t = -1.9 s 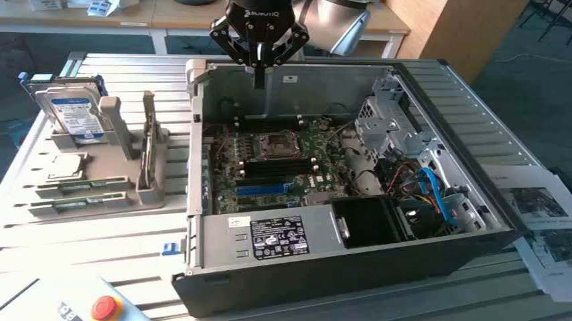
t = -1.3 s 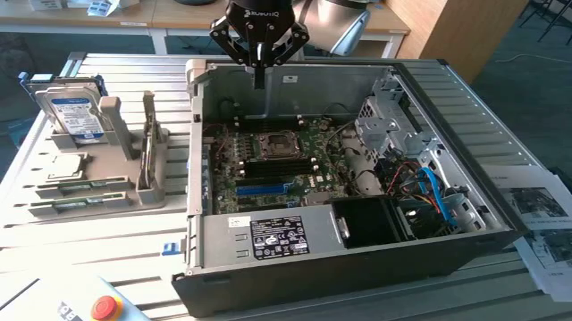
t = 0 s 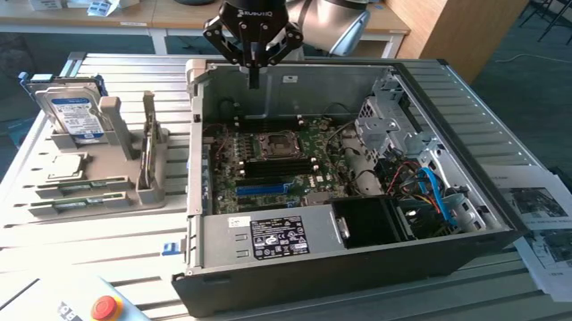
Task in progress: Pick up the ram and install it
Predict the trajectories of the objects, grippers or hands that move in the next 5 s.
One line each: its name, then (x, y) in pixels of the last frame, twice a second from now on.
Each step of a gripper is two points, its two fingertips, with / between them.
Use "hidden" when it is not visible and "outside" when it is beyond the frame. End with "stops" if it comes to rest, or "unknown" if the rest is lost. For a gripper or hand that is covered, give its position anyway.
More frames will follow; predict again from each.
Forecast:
gripper: (253, 85)/(253, 85) (244, 85)/(244, 85) (238, 85)/(237, 85) (231, 85)/(231, 85) (225, 85)/(224, 85) (218, 85)/(218, 85) (209, 85)/(209, 85) (199, 85)/(199, 85) (190, 85)/(190, 85) (182, 85)/(182, 85) (172, 85)/(172, 85)

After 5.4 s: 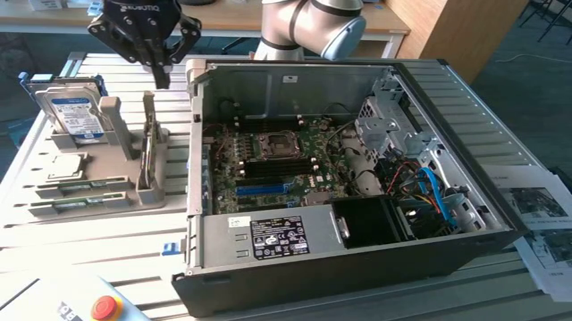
gripper: (164, 85)/(164, 85) (153, 85)/(153, 85) (142, 85)/(141, 85) (130, 85)/(130, 85) (118, 84)/(118, 84) (106, 84)/(106, 84) (94, 84)/(94, 84) (82, 84)/(82, 84) (70, 84)/(70, 84) (58, 84)/(58, 84) (47, 84)/(46, 84)

